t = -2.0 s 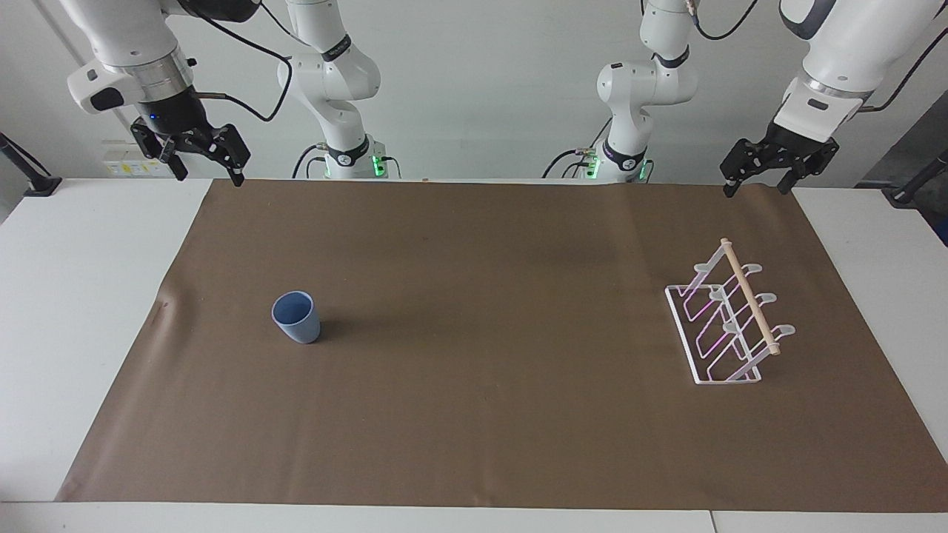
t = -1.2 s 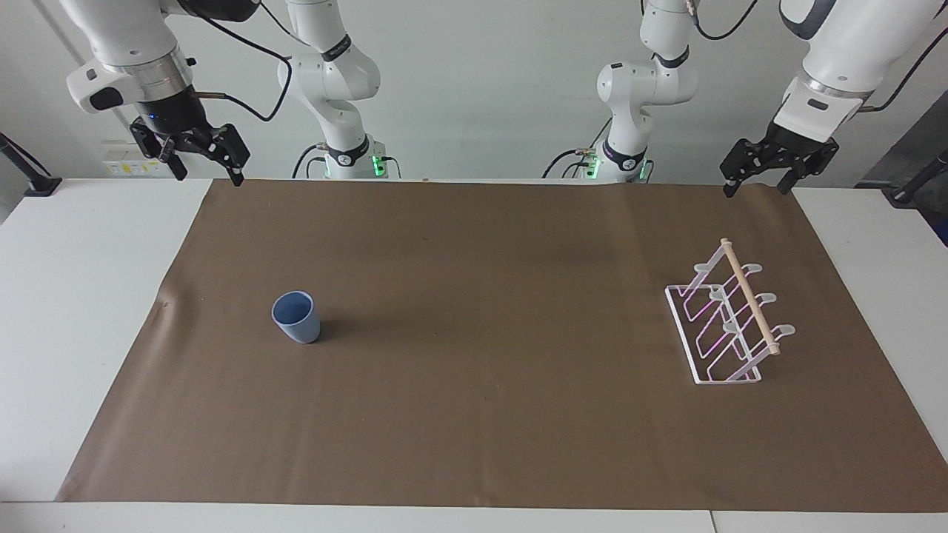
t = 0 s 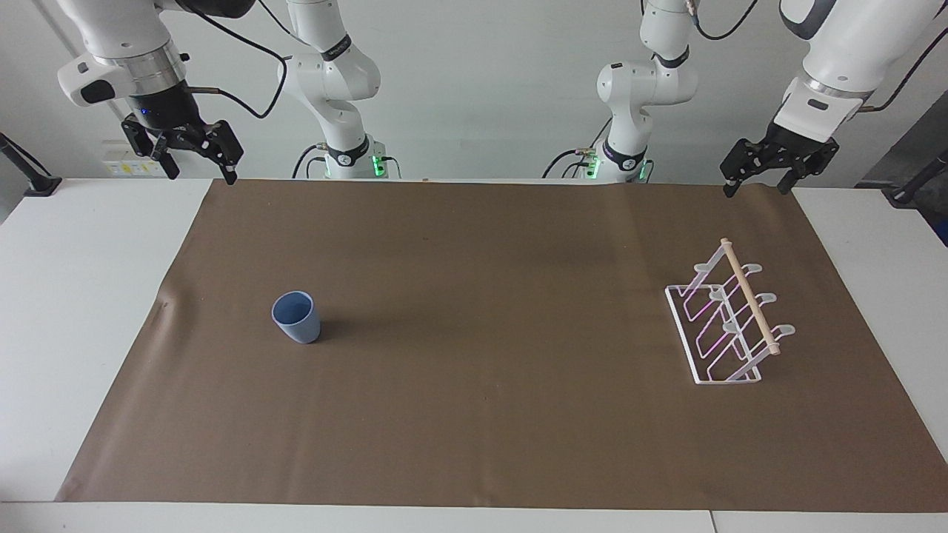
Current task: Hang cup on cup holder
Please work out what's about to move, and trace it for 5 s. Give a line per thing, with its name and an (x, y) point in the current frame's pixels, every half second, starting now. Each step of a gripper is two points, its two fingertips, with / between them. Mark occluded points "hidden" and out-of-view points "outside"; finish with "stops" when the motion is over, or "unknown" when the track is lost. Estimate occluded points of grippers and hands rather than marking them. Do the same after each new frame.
blue cup: (296, 317) (296, 317) (296, 317) (296, 317) (296, 317) (296, 317) (297, 317) (302, 312) (336, 294) (387, 272) (435, 237)
robot's right gripper: (177, 176)/(231, 181) (186, 184)/(239, 188) (206, 227)/(257, 230) (227, 286)/(274, 287) (247, 311)/(292, 309) (252, 315)/(295, 313) (269, 318)/(286, 317) (277, 315)/(279, 314) (313, 294)/(315, 293) (360, 277)/(362, 276) (407, 247)/(408, 246)

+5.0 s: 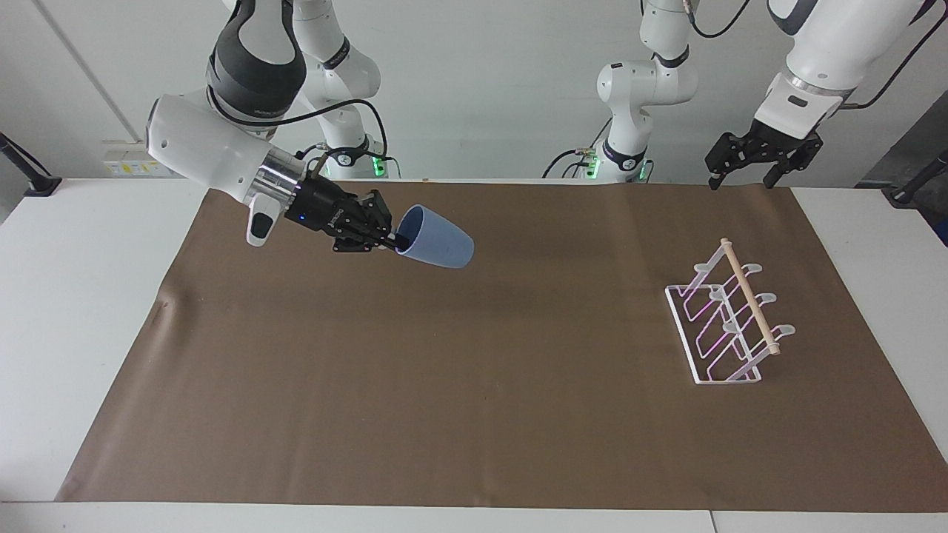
blue cup: (434, 238) (471, 212) (490, 187) (507, 175) (520, 175) (519, 179) (518, 181) stops
robot's left gripper: (716, 186)/(768, 184) (680, 168)/(724, 170) (632, 160)/(662, 157) (600, 166)/(612, 150) (585, 178)/(574, 148) (559, 187)/(544, 151) (559, 205)/(540, 169) (551, 207)/(532, 172) (538, 202)/(521, 166) stops
robot's right gripper: (406, 248)/(407, 247) (445, 224)/(446, 223) (462, 203)/(462, 201) (482, 191)/(483, 189) (495, 190)/(495, 189) (494, 194)/(494, 193) stops

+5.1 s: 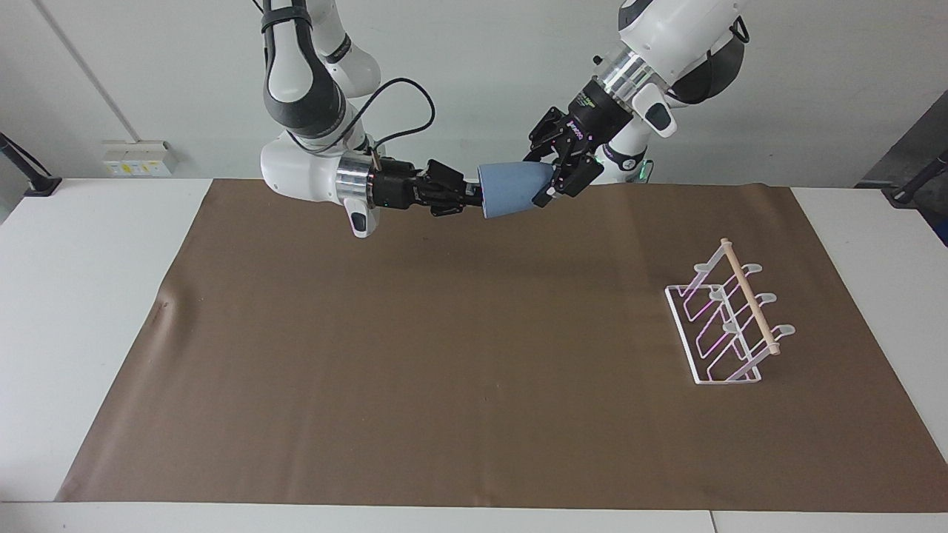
blue cup: (515, 188) (521, 191) (532, 203) (576, 233) (642, 261) (699, 279) (733, 313) (764, 335) (749, 334) (738, 327) (724, 326)
robot's left gripper: (538, 203)/(522, 174) (542, 205)/(525, 176) (556, 215)/(539, 189) (599, 242)/(582, 218) (671, 269)/(657, 247) (722, 286)/(719, 264) (745, 322)/(753, 297) (777, 345)/(790, 318) (758, 346)/(774, 321) (747, 338)/(763, 313) (731, 335)/(748, 312)
robot's right gripper: (491, 200)/(491, 195) (483, 210)/(484, 192) (423, 242)/(432, 218) (369, 272)/(397, 252) (316, 279)/(361, 269) (288, 249)/(339, 244) (247, 210)/(301, 207) (194, 178)/(245, 181) (192, 177)/(244, 181) (201, 181)/(253, 188) (193, 181)/(246, 188)

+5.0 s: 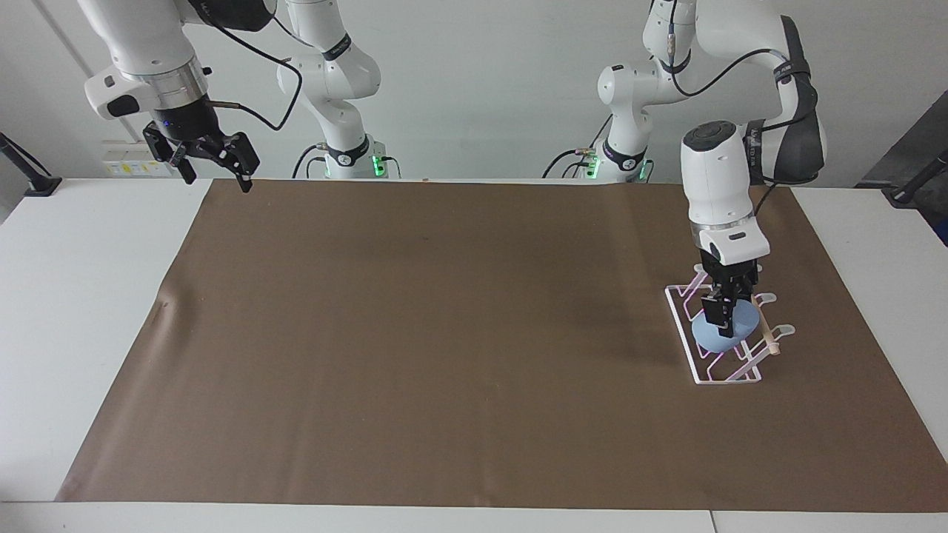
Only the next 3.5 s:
blue cup: (724, 326) (716, 335) stops
robot's left gripper: (731, 335)/(748, 312) (730, 334)/(751, 306) (741, 329)/(765, 302) (733, 293)/(765, 268) (726, 228)/(771, 216) (718, 199)/(767, 194) (718, 189)/(773, 187) (724, 187)/(779, 185)
robot's right gripper: (193, 181)/(246, 188) (196, 181)/(248, 188) (197, 184)/(248, 191) (207, 181)/(258, 187) stops

